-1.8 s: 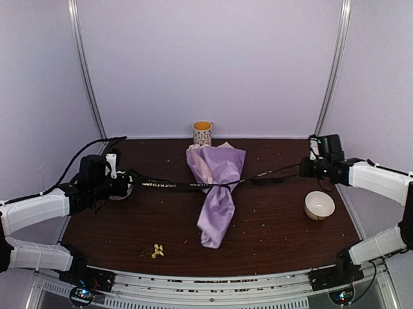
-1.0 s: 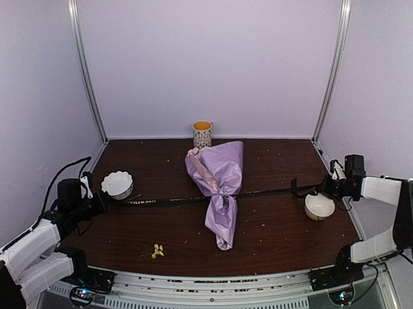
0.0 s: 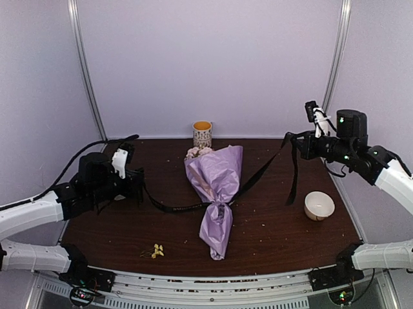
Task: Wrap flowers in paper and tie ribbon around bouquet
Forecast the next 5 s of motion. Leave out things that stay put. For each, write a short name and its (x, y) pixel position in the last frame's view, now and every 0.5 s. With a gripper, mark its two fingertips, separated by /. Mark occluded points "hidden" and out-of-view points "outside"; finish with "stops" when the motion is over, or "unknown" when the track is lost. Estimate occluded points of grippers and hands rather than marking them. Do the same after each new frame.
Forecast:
black ribbon with gold lettering: (232, 198) (237, 191) (226, 196) (215, 201) (212, 203) (210, 205) (210, 205) (209, 205) (209, 205) (209, 205) (213, 205)
robot's left gripper: (143, 175)/(143, 175) (151, 177)/(161, 186) (177, 169)/(186, 188) (233, 164)/(236, 178) (236, 166)/(236, 166) (227, 156)/(228, 156) (228, 156)/(228, 156) (229, 158)/(229, 158) (227, 159)/(227, 159) (227, 161)/(227, 161) (202, 165)/(210, 178)
robot's right gripper: (291, 138)/(291, 138) (270, 138)/(270, 138) (255, 135)/(255, 135) (239, 138)/(239, 138) (240, 157)/(244, 152) (226, 219)/(230, 215) (217, 236)/(220, 234) (210, 230)/(213, 225) (232, 178)/(241, 171) (224, 175)/(234, 168) (239, 164)/(239, 164)

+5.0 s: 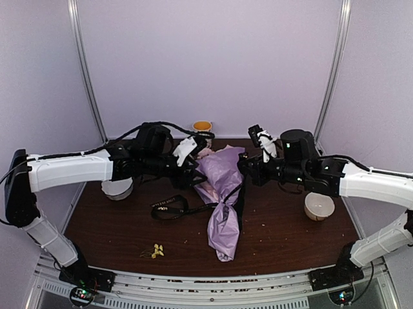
bouquet in purple wrapping paper: (219, 195) (219, 195) (216, 193) (212, 190) (209, 189) (207, 198) stops
black ribbon with gold lettering: (213, 205) (214, 205) (211, 202) (208, 199) (205, 198) (204, 209) (208, 208) (207, 205) (207, 201) (206, 205) (206, 210)
robot's left gripper: (198, 166)/(206, 179) (175, 209)/(183, 220) (169, 213)/(169, 213) (119, 188)/(119, 188) (88, 183)/(89, 183) (103, 177)/(103, 177) (162, 148)/(162, 148) (176, 140)/(176, 140) (176, 135)/(176, 135) (154, 166)/(157, 170) (161, 198)/(170, 217)
robot's right gripper: (240, 165)/(240, 165) (243, 168)/(243, 168) (257, 170)/(257, 170) (287, 191)/(287, 191) (285, 198)/(285, 198) (283, 198)/(289, 199) (253, 175)/(262, 172) (186, 201)/(191, 188) (184, 198)/(184, 196) (194, 188)/(194, 188) (196, 184)/(196, 184)

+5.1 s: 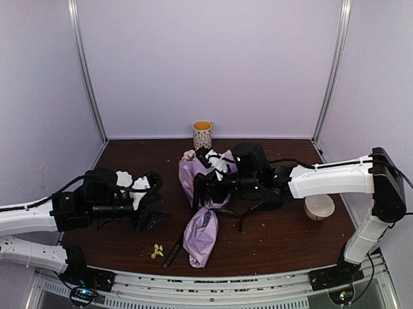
black ribbon with gold lettering: (206, 211) (206, 211) (206, 211) (206, 211) (207, 211) (208, 211) (208, 210) (208, 210) (209, 210) (205, 204) (198, 206)
robot's left gripper: (163, 197)/(171, 214) (187, 173)/(192, 195) (197, 177)/(197, 189) (198, 182)/(197, 192) (198, 185)/(198, 185) (196, 182)/(196, 183) (196, 178)/(196, 179) (196, 178)/(196, 179) (195, 177)/(195, 177) (196, 191)/(196, 191) (191, 205)/(191, 205)
robot's right gripper: (195, 185)/(195, 185) (192, 190)/(192, 190) (192, 191)/(192, 191) (193, 192)/(193, 192) (193, 194)/(194, 191) (246, 178)/(256, 173) (280, 198)/(291, 196) (276, 198)/(286, 197) (283, 200)/(283, 200) (236, 158)/(236, 158) (153, 164)/(158, 162)

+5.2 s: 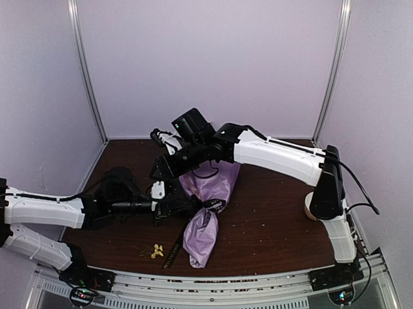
black ribbon with gold lettering: (194, 209) (194, 211) (194, 211) (194, 211) (193, 211) (192, 211) (193, 210) (194, 207) (195, 209) (194, 215) (204, 213)
robot's left gripper: (191, 204)/(191, 204) (191, 199)/(191, 199) (192, 196)/(192, 197) (192, 194)/(192, 194) (188, 188)/(193, 204) (156, 188)/(169, 194) (164, 203)/(165, 203) (169, 194)/(169, 194) (189, 204)/(189, 204) (175, 179)/(175, 179) (242, 197)/(242, 198)
robot's right gripper: (152, 175)/(163, 171) (196, 178)/(201, 170) (190, 193)/(192, 189) (192, 196)/(193, 193) (195, 199)/(195, 199) (201, 194)/(201, 194) (202, 194)/(202, 194) (212, 179)/(212, 179) stops

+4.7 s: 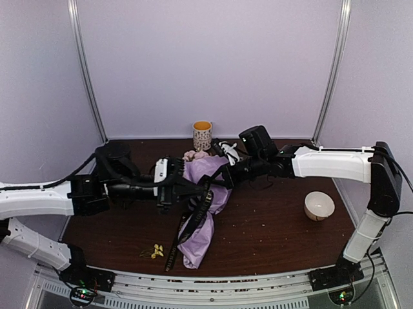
black ribbon with gold lettering: (194, 218) (208, 213) (209, 220) (210, 222) (210, 226) (210, 227) (210, 227) (210, 227) (211, 225) (212, 223) (213, 222)
robot's left gripper: (206, 191)/(206, 191) (257, 207)/(252, 229) (207, 179)/(210, 194) (179, 182)/(190, 200) (187, 184)/(193, 193) (192, 186)/(192, 187) (186, 190)/(186, 190) (185, 190)/(185, 190) (166, 186)/(174, 190) (151, 188)/(168, 195) (177, 183)/(186, 209)
robot's right gripper: (211, 180)/(211, 180) (209, 180)/(209, 180) (201, 184)/(201, 184) (188, 182)/(188, 182) (186, 182)/(186, 182) (185, 182)/(190, 180) (194, 201)/(200, 198) (196, 198)/(197, 197) (198, 198)/(198, 198) stops

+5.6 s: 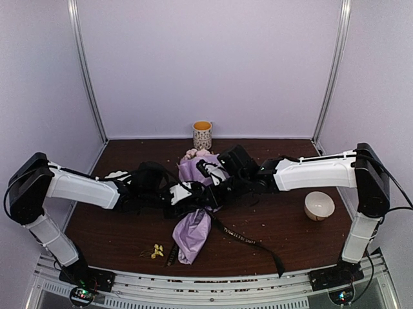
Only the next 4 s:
robot's left gripper: (192, 196)/(195, 210) (193, 192)/(197, 206) (199, 196)/(200, 201) (200, 195)/(200, 195) (197, 196)/(197, 196) (198, 195)/(198, 195) (198, 194)/(198, 194) (198, 191)/(200, 196) (198, 192)/(200, 197)
robot's right gripper: (200, 201)/(200, 201) (202, 201)/(202, 201) (203, 202)/(203, 202) (206, 203)/(206, 203) (212, 182)/(217, 182) (203, 196)/(205, 195) (201, 201)/(203, 201) (199, 198)/(202, 198) (201, 195)/(204, 195)

